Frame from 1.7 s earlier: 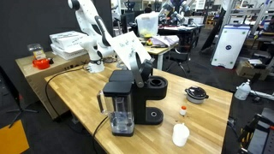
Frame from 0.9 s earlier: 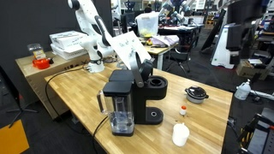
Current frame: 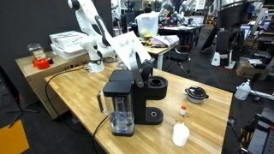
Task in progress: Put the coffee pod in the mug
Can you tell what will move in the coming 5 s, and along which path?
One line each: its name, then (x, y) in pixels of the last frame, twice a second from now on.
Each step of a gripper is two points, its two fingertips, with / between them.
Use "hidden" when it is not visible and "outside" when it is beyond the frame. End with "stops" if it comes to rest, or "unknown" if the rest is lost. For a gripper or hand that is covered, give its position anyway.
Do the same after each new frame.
gripper: (233, 61)/(224, 65) (225, 59)/(217, 64) (217, 60)/(209, 64) (217, 60)/(209, 65) (210, 67)/(202, 72) (206, 75)/(198, 81) (206, 74)/(198, 80) (199, 76)/(191, 81) (194, 85)/(186, 91) (189, 87)/(182, 92) (188, 87)/(181, 93)

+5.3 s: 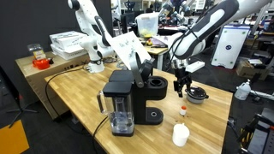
gripper: (189, 92)/(182, 97) (188, 99)/(182, 105) (187, 101)/(180, 107) (188, 102)/(181, 108) (188, 102)/(181, 108) (187, 104)/(180, 109) (187, 104)/(181, 109) (186, 105)/(179, 111) (184, 106)/(177, 111) (186, 106)/(179, 111) (186, 107)/(179, 112)

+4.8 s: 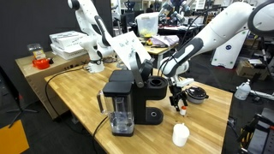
white coffee pod with orange top: (183, 110) (183, 111) (183, 111) (182, 107) (184, 100) (191, 94) (194, 91) (193, 99) (184, 109) (175, 117) (173, 117)
gripper: (186, 106)/(179, 111) (187, 107)/(180, 112) (186, 111)/(183, 113) (186, 110)/(184, 112) (185, 100)/(182, 102) (194, 95)/(192, 97) (195, 91)/(194, 94) (197, 100)/(196, 104) (183, 111)/(182, 116) (177, 117)/(175, 122) (176, 118)/(173, 123)

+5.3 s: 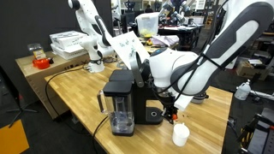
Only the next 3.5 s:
white coffee pod with orange top: (172, 118) (175, 119) (182, 126) (182, 128) (182, 126) (182, 127) (181, 131) (179, 134)
gripper: (175, 118)/(172, 123) (177, 119)/(173, 124) (186, 126)/(182, 131) (184, 129)/(180, 134) (184, 125)/(180, 129) (184, 127)/(180, 131) (186, 128)/(179, 134) (188, 125)/(176, 134)

